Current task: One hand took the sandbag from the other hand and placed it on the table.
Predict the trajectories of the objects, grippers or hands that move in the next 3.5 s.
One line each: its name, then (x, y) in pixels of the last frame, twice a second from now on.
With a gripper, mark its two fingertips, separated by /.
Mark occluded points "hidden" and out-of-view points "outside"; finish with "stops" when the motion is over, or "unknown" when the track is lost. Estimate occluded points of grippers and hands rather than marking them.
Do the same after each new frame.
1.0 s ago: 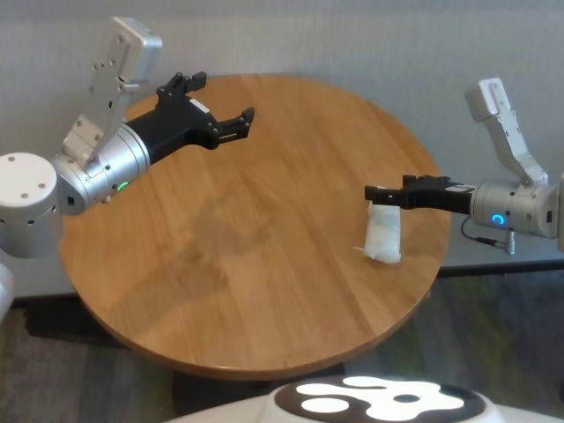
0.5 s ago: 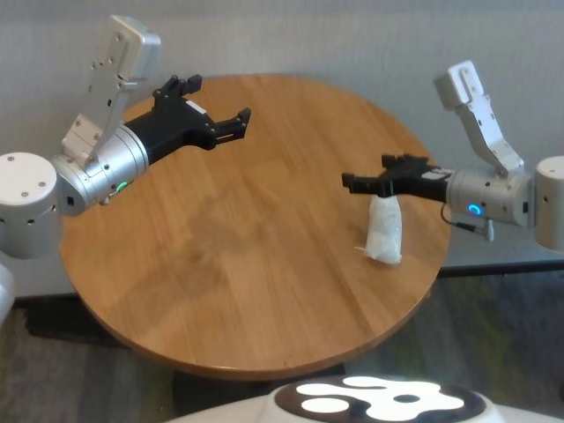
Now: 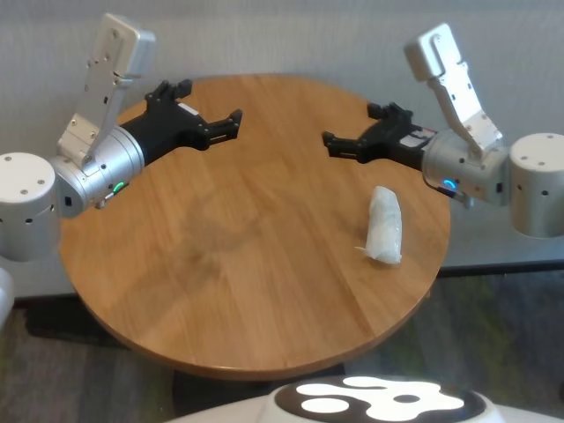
left gripper: (189, 84)/(239, 113) (175, 91)/(227, 116) (163, 90)/(217, 116) (157, 89)/(211, 114) (149, 90)/(205, 113) stops
right gripper: (324, 136)/(369, 108) (283, 120)/(329, 87) (259, 117)/(306, 83) (239, 115)/(286, 80) (232, 118)/(278, 82) stops

